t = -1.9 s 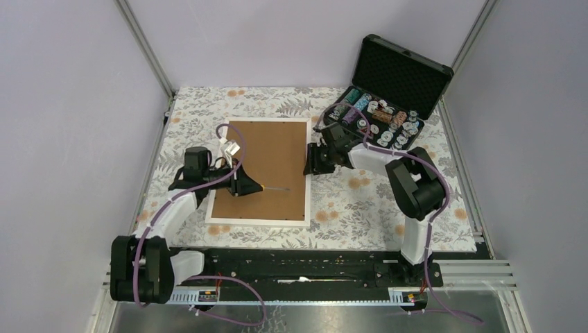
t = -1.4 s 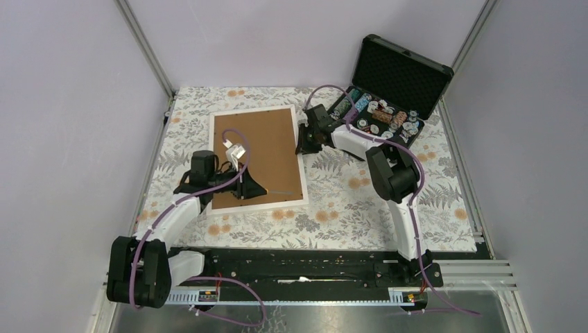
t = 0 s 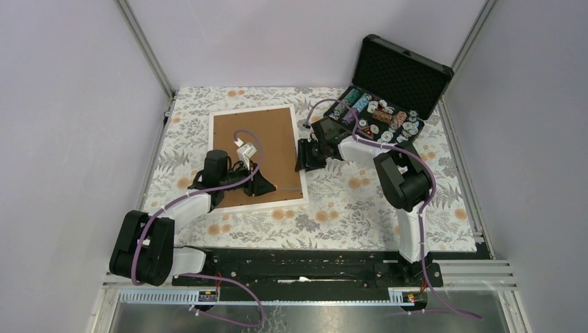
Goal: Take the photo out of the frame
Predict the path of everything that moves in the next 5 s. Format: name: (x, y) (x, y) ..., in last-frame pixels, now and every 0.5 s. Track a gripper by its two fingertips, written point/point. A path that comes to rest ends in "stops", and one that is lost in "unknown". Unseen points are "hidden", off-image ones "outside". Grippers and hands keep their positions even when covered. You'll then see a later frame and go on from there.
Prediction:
white picture frame with brown backing: (255, 157) (255, 157) (255, 159) (253, 162) (251, 167) (250, 170) (249, 171) (248, 169) (245, 157) stops
robot's left gripper: (274, 186)/(276, 187) (274, 191)/(275, 192) (276, 191)/(278, 192) (280, 191)/(282, 193) (289, 188)/(291, 189) (284, 181)/(287, 182) (282, 194)/(284, 195) (279, 194)/(281, 194) (264, 184)/(267, 184) stops
robot's right gripper: (296, 170)/(306, 170) (297, 170)/(305, 170) (298, 170)/(304, 170) (299, 169)/(304, 169) (298, 169)/(302, 169) (299, 170)/(309, 170) (305, 185)/(313, 185) (303, 186)/(307, 186) (293, 180)/(297, 181) stops

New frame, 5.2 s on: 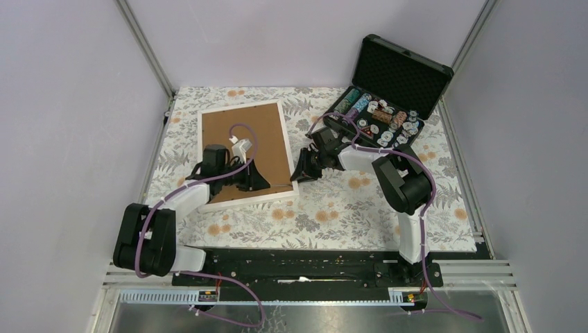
orange-handled screwdriver: (273, 186) (279, 179) (285, 173) (290, 169) (286, 180) (286, 183) (289, 179) (291, 177) (279, 157) (263, 140) (248, 148)
robot's left gripper: (269, 185)/(271, 185) (280, 177)/(283, 178) (291, 163)/(294, 164) (287, 164)/(290, 164) (287, 185)/(290, 184) (290, 180)/(293, 179) (292, 179)/(296, 178) (295, 177)/(298, 175) (289, 174)/(292, 173) (257, 137)/(260, 136) (244, 147)/(247, 147)
robot's right gripper: (292, 180)/(296, 181) (296, 176)/(299, 177) (296, 176)/(300, 177) (296, 176)/(300, 177) (296, 176)/(300, 177) (296, 176)/(300, 177) (296, 176)/(300, 177) (295, 176)/(299, 177) (296, 175)/(300, 176) (296, 175)/(300, 175) (300, 171)/(304, 169)

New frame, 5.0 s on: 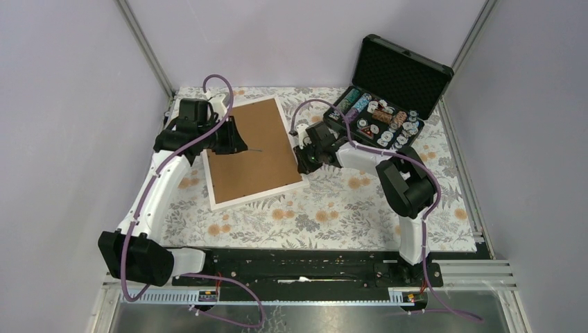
white picture frame with brown backing: (249, 150) (255, 153) (256, 154) (248, 163) (245, 166) (245, 166) (244, 165) (245, 164) (253, 158) stops
orange-handled screwdriver: (247, 149) (244, 148) (241, 149) (234, 147) (226, 145) (224, 144) (223, 143) (222, 143) (222, 143) (191, 122) (178, 118)
robot's left gripper: (244, 147)/(247, 147) (239, 145)/(242, 145) (236, 146)/(238, 146) (227, 142)/(229, 142) (221, 143)/(223, 142) (217, 141)/(220, 141) (217, 141)/(219, 140) (216, 141)/(218, 140) (216, 141)/(218, 141) (185, 121)/(187, 120) (165, 116)/(167, 115)
robot's right gripper: (301, 171)/(305, 168) (309, 168)/(320, 159) (301, 152)/(304, 150) (300, 162)/(300, 162) (293, 155)/(301, 145) (286, 155)/(297, 149) (282, 160)/(291, 156) (289, 153)/(290, 153) (290, 142)/(295, 136) (252, 153)/(262, 142) (225, 196)/(233, 185)

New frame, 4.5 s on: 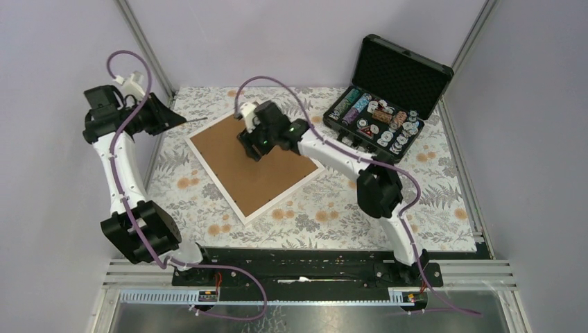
orange-handled screwdriver: (188, 121) (178, 118) (171, 117) (173, 119) (177, 122) (182, 122) stops
robot's left gripper: (182, 120)/(184, 119) (165, 116)/(167, 115) (164, 117)/(166, 115) (165, 118)/(168, 117) (172, 121)/(174, 120) stops
robot's right gripper: (248, 155)/(258, 144) (225, 197)/(233, 185) (220, 197)/(223, 190) (231, 228)/(231, 228) (265, 214)/(269, 206) (291, 181)/(303, 175) (297, 162)/(307, 158) (280, 135)/(290, 130) (240, 157)/(256, 142) (219, 180)/(231, 163) (219, 186)/(227, 175)

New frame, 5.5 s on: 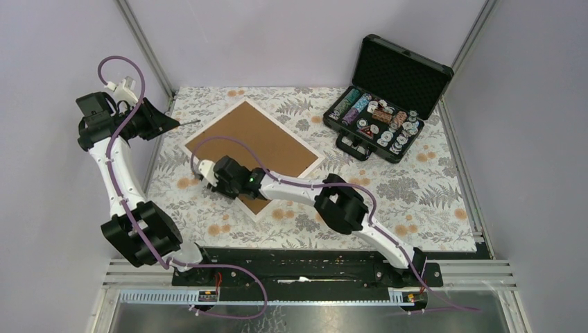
white picture frame with brown backing: (253, 157) (246, 179) (251, 178) stops
orange-handled screwdriver: (183, 124) (182, 124) (207, 132) (238, 151) (261, 166) (272, 173) (272, 169) (273, 160) (273, 153) (281, 151) (289, 150)
robot's left gripper: (176, 123)/(178, 122) (175, 123)/(178, 122) (199, 128)/(201, 127) (233, 148)/(235, 148) (266, 167)/(267, 167) (268, 169)/(270, 170) (269, 173)/(270, 173) (270, 171)/(270, 171) (268, 151)/(270, 150) (277, 149)/(279, 148) (285, 147)/(287, 147)
robot's right gripper: (224, 194)/(226, 189) (238, 225)/(237, 219) (263, 227)/(261, 212) (283, 172)/(290, 151) (274, 182)/(276, 165) (274, 178)/(274, 178) (273, 178)/(273, 178) (273, 181)/(273, 177) (310, 155)/(322, 143) (313, 165)/(327, 158) (317, 161)/(326, 161)

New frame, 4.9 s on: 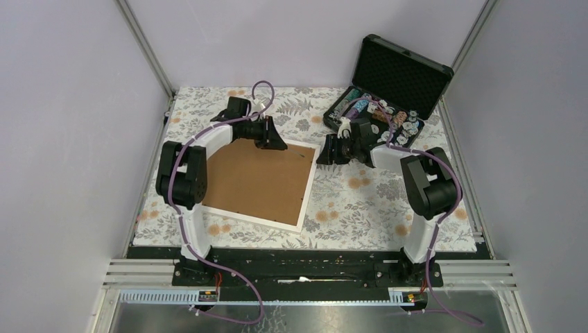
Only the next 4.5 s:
orange-handled screwdriver: (288, 149) (292, 154) (293, 156) (291, 154) (292, 155) (293, 155) (297, 153) (301, 149) (306, 146) (309, 148)
robot's left gripper: (285, 147)/(287, 147) (289, 152)/(290, 151) (291, 153)/(293, 152) (287, 151)/(288, 150) (290, 153)/(291, 152) (291, 154)/(292, 152) (293, 152)/(294, 150) (300, 146)/(302, 146) (308, 142)/(310, 142) (312, 145)/(314, 145)

